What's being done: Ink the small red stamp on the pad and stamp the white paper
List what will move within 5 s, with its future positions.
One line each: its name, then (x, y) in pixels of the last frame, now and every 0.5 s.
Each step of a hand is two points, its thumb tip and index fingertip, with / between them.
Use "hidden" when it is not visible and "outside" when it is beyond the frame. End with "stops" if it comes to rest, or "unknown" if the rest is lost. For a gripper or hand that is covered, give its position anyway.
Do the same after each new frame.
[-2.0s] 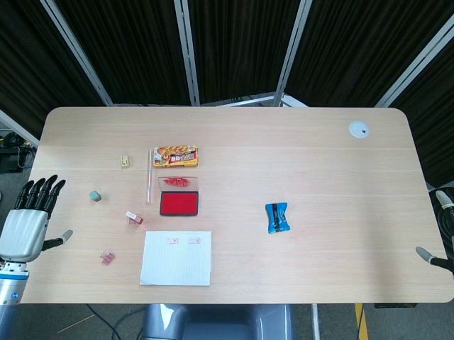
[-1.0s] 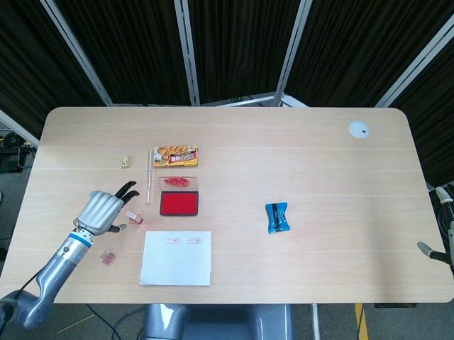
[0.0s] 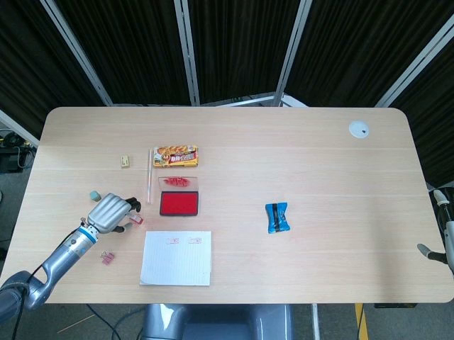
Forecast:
small red and white stamp: (134, 217) (134, 217) (135, 217) (139, 216) (152, 207) (168, 200) (172, 199) (173, 201) (173, 202) (171, 200) (164, 207)
left robot hand: (131, 224)/(138, 210) (133, 220)/(138, 211) (133, 220)/(136, 213) (137, 218)/(139, 211) (149, 209)/(150, 201) (169, 203)/(170, 195) (174, 202)/(174, 195) (175, 203)/(175, 197) (176, 204)/(176, 197) (174, 203)/(174, 196) (166, 209)/(167, 201)

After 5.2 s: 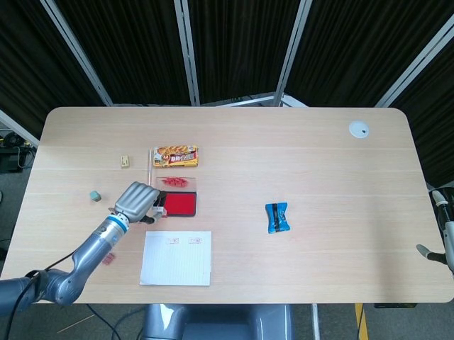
small red and white stamp: (159, 211) (149, 232) (149, 238) (150, 238) (151, 238) (151, 239) (151, 239) (151, 239) (147, 229) (130, 215) (129, 213)
left robot hand: (160, 213)/(162, 205) (150, 235)/(151, 227) (150, 240)/(151, 233) (151, 241)/(152, 233) (151, 241)/(152, 233) (152, 242)/(153, 234) (152, 242)/(153, 235) (152, 242)/(153, 235) (147, 231)/(149, 224) (131, 217)/(131, 210) (130, 216)/(129, 209)

